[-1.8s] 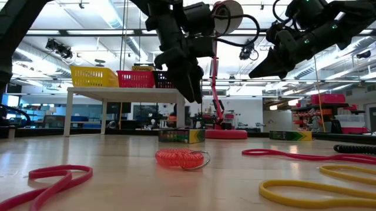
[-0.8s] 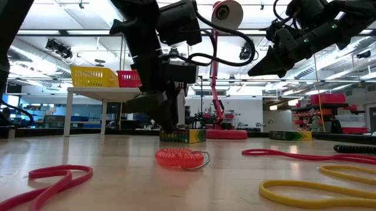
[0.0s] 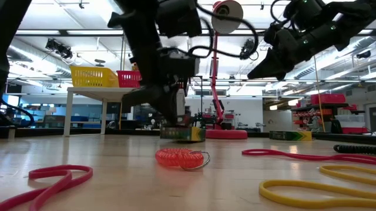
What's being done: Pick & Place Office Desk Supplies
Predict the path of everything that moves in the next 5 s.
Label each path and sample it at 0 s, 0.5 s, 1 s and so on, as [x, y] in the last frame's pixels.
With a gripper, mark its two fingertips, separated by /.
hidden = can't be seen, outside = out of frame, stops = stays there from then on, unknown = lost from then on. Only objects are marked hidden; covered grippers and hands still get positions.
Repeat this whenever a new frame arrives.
yellow Crayola crayon box: [183, 134] [189, 120] [191, 117] [192, 117] [190, 117] [188, 117] [188, 116] [187, 116] [186, 114] [185, 113] [181, 111]
robot's left gripper: [174, 122]/[174, 123] [182, 98]/[182, 98] [185, 94]/[185, 94] [186, 95]/[186, 95] [187, 78]/[187, 79] [187, 91]/[184, 93] [186, 104]/[183, 107] [188, 104]/[186, 106] [190, 103]/[188, 105] [189, 104]/[187, 105] [184, 106]/[182, 108]
robot's right gripper: [248, 76]/[248, 77] [230, 99]/[230, 98] [207, 116]/[210, 112] [199, 122]/[202, 118] [197, 120]/[199, 118] [196, 119]/[198, 117] [196, 118]/[198, 116] [196, 118]/[197, 116] [194, 114]/[196, 113] [194, 114]/[196, 113] [194, 111]/[199, 110]

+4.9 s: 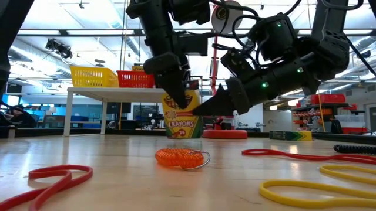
yellow Crayola crayon box: [183, 114] [176, 101] [147, 50] [135, 41] [137, 59] [139, 67] [140, 74] stops
robot's left gripper: [186, 105]/[184, 107] [180, 94]/[178, 95] [152, 48]/[150, 45] [138, 37]/[136, 35] [140, 56]/[139, 54] [141, 69]/[140, 68] [143, 70]/[140, 68] [143, 64]/[140, 64] [138, 44]/[137, 43] [161, 40]/[160, 39] [164, 56]/[164, 56]
robot's right gripper: [193, 112]/[197, 111] [210, 103]/[215, 102] [221, 108]/[221, 107] [220, 108]/[221, 108] [220, 108]/[221, 108] [220, 108]/[221, 108] [220, 108]/[221, 108] [220, 108]/[221, 108] [220, 107]/[220, 107] [220, 107]/[220, 107] [235, 136]/[235, 136]

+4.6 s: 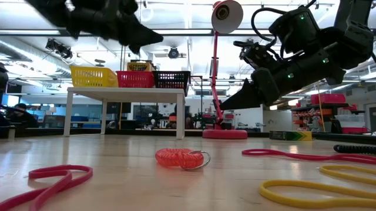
red rubber band: [313, 155] [313, 155] [313, 155] [311, 155] [265, 104] [213, 67] [190, 58] [185, 63] [180, 67] hidden hidden
robot's left gripper: [162, 39]/[162, 38] [166, 63]/[166, 62] [177, 67]/[177, 66] [178, 69]/[178, 69] [155, 73]/[155, 73] [151, 83]/[151, 83] [151, 83]/[151, 83] [151, 81]/[151, 80] stops
robot's right gripper: [220, 107]/[220, 107] [247, 142]/[247, 142] [327, 139]/[313, 139] [335, 160]/[328, 158] [268, 101]/[268, 101] [199, 45]/[199, 45] [180, 58]/[180, 58] [176, 65]/[178, 66] [175, 50]/[177, 51] [173, 64]/[175, 65] [169, 56]/[177, 67]

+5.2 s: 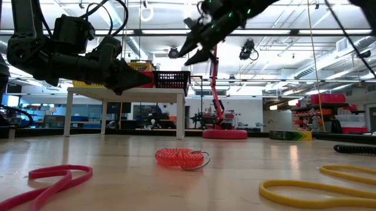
green coil keychain: hidden hidden hidden hidden hidden hidden [63, 88] [80, 79] [97, 71] hidden hidden
robot's left gripper: [152, 80]/[152, 80] [151, 77]/[151, 77] [153, 90]/[153, 90] [38, 88]/[18, 74] outside outside [88, 56]/[88, 56] [95, 41]/[95, 42] [96, 55]/[98, 55] [95, 65]/[102, 66] [108, 44]/[111, 40]
robot's right gripper: [177, 56]/[184, 65] [206, 55]/[206, 56] [229, 60]/[229, 60] [229, 58]/[229, 59] [228, 53]/[228, 54] [228, 52]/[228, 53] [228, 52]/[228, 52] [228, 53]/[228, 53] [229, 56]/[229, 57] [227, 45]/[227, 46] [227, 45]/[227, 46]

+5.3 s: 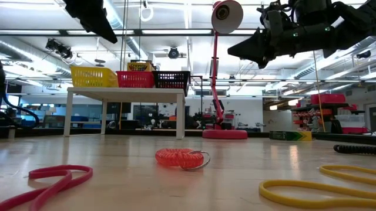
red rubber band: hidden hidden hidden hidden hidden [127, 46] [175, 54] [175, 75] hidden hidden hidden
robot's left gripper: [116, 42]/[116, 40] [57, 40]/[55, 37] outside outside outside [132, 35]/[132, 35] [174, 45]/[174, 45] [175, 68]/[178, 68] [180, 42]/[184, 41] [169, 16]/[169, 15] [161, 24]/[161, 24]
robot's right gripper: [228, 51]/[228, 51] [228, 52]/[228, 53] [228, 53]/[228, 54] [228, 53]/[228, 54] [229, 54]/[229, 55] [229, 54]/[229, 55] [229, 54]/[229, 55] [229, 55]/[229, 56] [229, 56]/[229, 56] [229, 59]/[229, 59] [299, 94]/[299, 94]

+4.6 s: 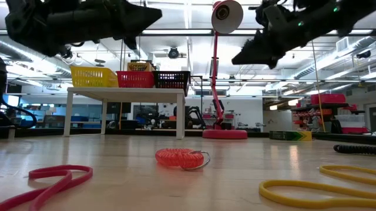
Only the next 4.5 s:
black coil keychain: [358, 149] [358, 149] [358, 149] [352, 149] [262, 93] [227, 67] [227, 104] [226, 142] stops
robot's left gripper: [162, 13]/[162, 12] [161, 25]/[161, 25] [161, 26]/[161, 25] [162, 26]/[161, 26] [179, 55]/[179, 47] [208, 73]/[211, 60] [213, 71]/[215, 61] [210, 84]/[210, 76] [210, 85]/[209, 79] [209, 87]/[208, 80]
robot's right gripper: [232, 61]/[232, 62] [330, 108]/[330, 108] outside [366, 152]/[367, 152] [270, 86]/[270, 86] [234, 57]/[235, 57] [233, 55]/[233, 55] [239, 122]/[244, 123] [233, 129]/[231, 131] [235, 139]/[233, 140]

